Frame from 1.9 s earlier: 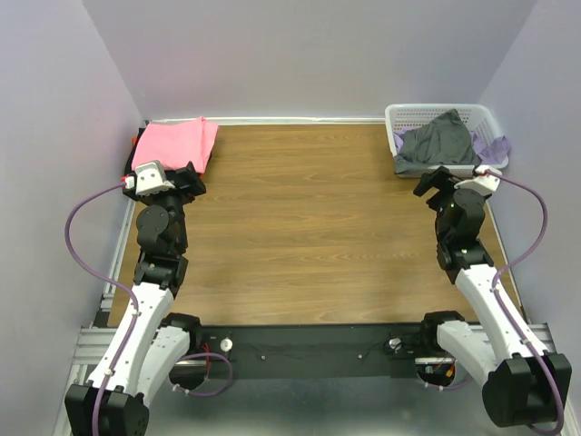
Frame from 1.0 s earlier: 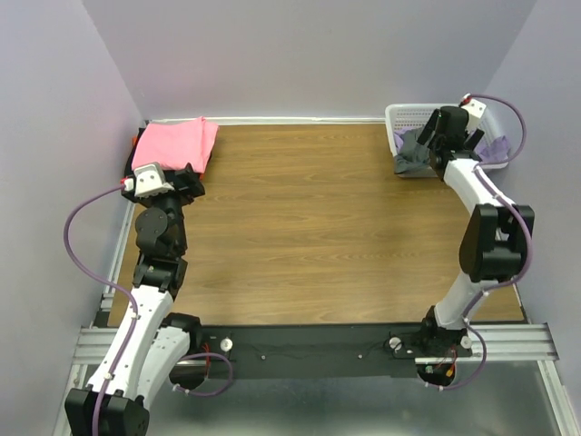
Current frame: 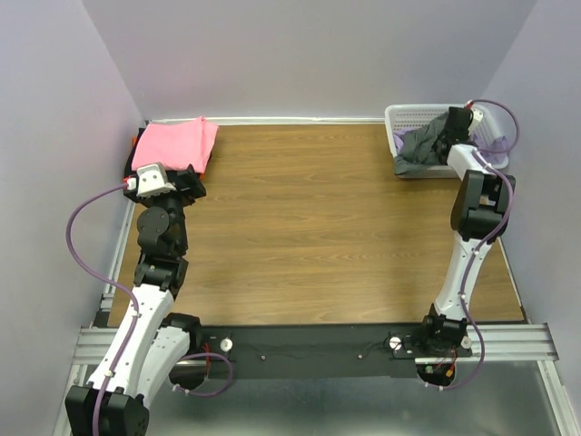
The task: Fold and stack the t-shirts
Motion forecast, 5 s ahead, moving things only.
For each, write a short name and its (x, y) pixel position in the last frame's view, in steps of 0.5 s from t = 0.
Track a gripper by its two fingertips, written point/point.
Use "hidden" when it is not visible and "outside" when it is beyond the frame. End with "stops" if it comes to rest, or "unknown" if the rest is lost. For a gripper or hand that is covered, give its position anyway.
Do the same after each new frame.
dark grey t-shirt: (436, 144) (438, 129) (402, 116) (346, 164) (324, 205) (324, 208) (324, 208) (325, 207) (330, 204) (334, 201) (339, 204)
robot's left gripper: (155, 173)/(189, 164) (154, 173)/(188, 164) (158, 171)/(192, 164) (176, 168)/(207, 165) (253, 209)/(277, 213) (295, 236)/(317, 244) (248, 196)/(272, 196) (236, 192)/(261, 191) (235, 192)/(260, 192) (248, 201)/(272, 202) (272, 217)/(292, 220)
robot's right gripper: (441, 149)/(441, 149) (465, 105)/(465, 105) (422, 66)/(422, 66) (363, 87)/(367, 87) (360, 184)/(387, 193) (366, 198)/(391, 207) (322, 245)/(344, 245) (317, 267)/(337, 265) (331, 266)/(331, 266) (390, 205)/(390, 205) (405, 180)/(405, 180)

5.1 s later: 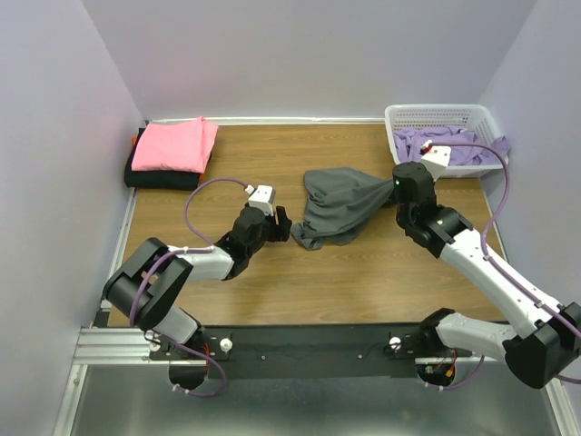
dark grey t-shirt: (340, 205) (343, 205) (345, 206) (348, 207) (337, 191) (325, 211) (326, 216) stops
robot's left gripper: (273, 218)/(291, 221) (282, 222)/(298, 226) (288, 226)/(301, 230) (308, 230)/(308, 230) (285, 168)/(285, 168) (255, 184)/(282, 193) (227, 217)/(254, 215) (244, 230)/(263, 228) (253, 237)/(269, 235) (257, 234)/(270, 233) (264, 234)/(270, 233)
robot's right gripper: (405, 181)/(405, 181) (408, 183)/(408, 183) (412, 182)/(412, 182) (412, 182)/(412, 182) (406, 161)/(406, 161) (413, 167)/(413, 167) (412, 183)/(412, 183) stops

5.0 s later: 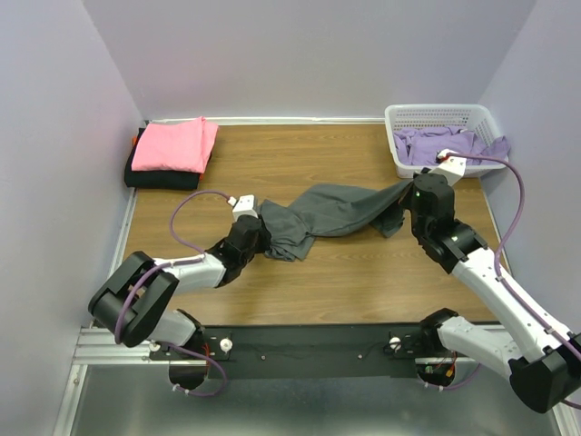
dark grey t-shirt: (328, 216) (328, 215) (320, 181) (330, 182) (321, 223) (307, 154) (309, 153) (314, 214) (299, 227) (284, 209) (284, 209)
robot's left gripper: (264, 234)/(270, 233) (269, 220)/(269, 220) (244, 126)/(244, 126) (166, 110)/(166, 110) (245, 86)/(245, 86) (234, 80)/(234, 80) (180, 106)/(180, 106) (185, 97)/(185, 97) (249, 106)/(270, 112) (242, 116)/(270, 123) (237, 172)/(263, 176)
robot's right gripper: (413, 183)/(413, 183) (413, 179)/(413, 179) (433, 126)/(433, 126) (501, 120)/(501, 120) (427, 116)/(427, 116) (406, 117)/(406, 117) (461, 129)/(461, 129) (481, 136)/(481, 136) (387, 150)/(409, 157) (369, 152)/(397, 157) (352, 188)/(377, 191)

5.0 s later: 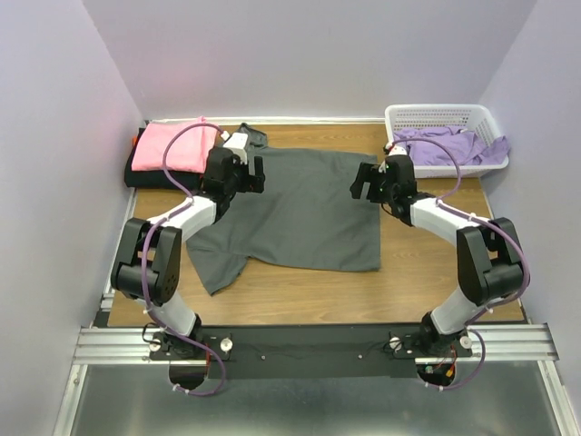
dark grey t-shirt: (284, 209) (284, 209) (285, 208) (290, 205) (295, 203) (295, 204) (295, 203) (293, 200) (297, 194) (299, 189) (299, 188)
robot's left gripper: (237, 172)/(263, 176) (232, 175)/(258, 179) (232, 181)/(258, 184) (231, 179)/(257, 183) (221, 180)/(248, 180) (212, 188)/(239, 183) (231, 197)/(257, 195) (238, 192)/(263, 192) (244, 185)/(269, 187) (251, 175)/(276, 179) (232, 188)/(259, 190)
robot's right gripper: (352, 188)/(377, 191) (360, 202)/(383, 206) (367, 196)/(387, 200) (373, 189)/(393, 194) (377, 185)/(399, 190) (355, 195)/(379, 198) (337, 200)/(360, 202) (334, 190)/(357, 193) (337, 187)/(361, 191) (338, 180)/(361, 184) (339, 186)/(362, 188)

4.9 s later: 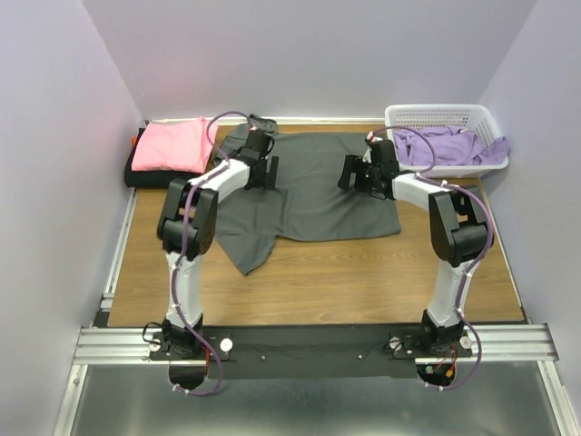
robot's left gripper: (241, 181)/(266, 185) (240, 222)/(269, 220) (244, 257)/(269, 248) (232, 270)/(255, 260) (234, 271)/(250, 264) (236, 272)/(250, 266) (247, 267)/(248, 267) (255, 248)/(255, 248) (250, 236)/(250, 236) (252, 235)/(252, 235) (252, 232)/(252, 232)
robot's right gripper: (338, 184)/(361, 187) (341, 185)/(364, 187) (345, 190)/(369, 193) (352, 190)/(375, 194) (361, 188)/(383, 194) (363, 187)/(384, 194) (365, 187)/(385, 194) (366, 189)/(386, 196) (378, 204)/(402, 212) (386, 224)/(408, 232) (399, 233)/(399, 233)

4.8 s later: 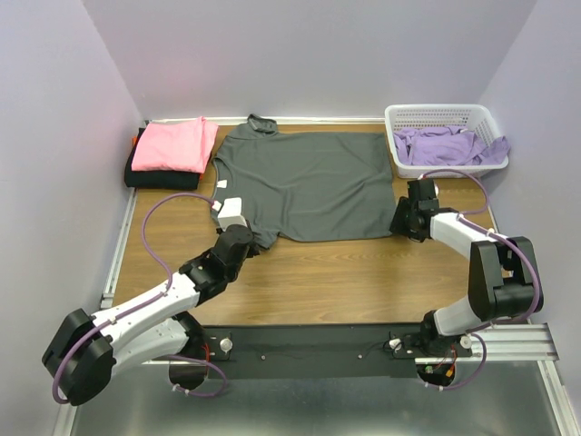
dark grey t-shirt: (301, 185) (304, 186) (304, 186) (306, 181) (307, 175) (307, 173) stops
robot's left gripper: (252, 233)/(252, 233) (250, 229)/(250, 229) (248, 224)/(248, 224) (243, 203)/(243, 203) (240, 183)/(240, 183) (243, 166)/(243, 166) (244, 158)/(244, 158) (230, 153)/(258, 151) (213, 184)/(241, 180) (203, 191)/(230, 185) (200, 197)/(227, 189)
robot's right gripper: (392, 229)/(405, 234) (400, 236)/(400, 236) (398, 233)/(398, 233) (392, 210)/(392, 210) (391, 197)/(391, 197) (391, 189)/(391, 189) (394, 185)/(394, 185) (381, 180)/(406, 187) (382, 201)/(407, 208) (386, 204)/(408, 211) (392, 207)/(401, 210)

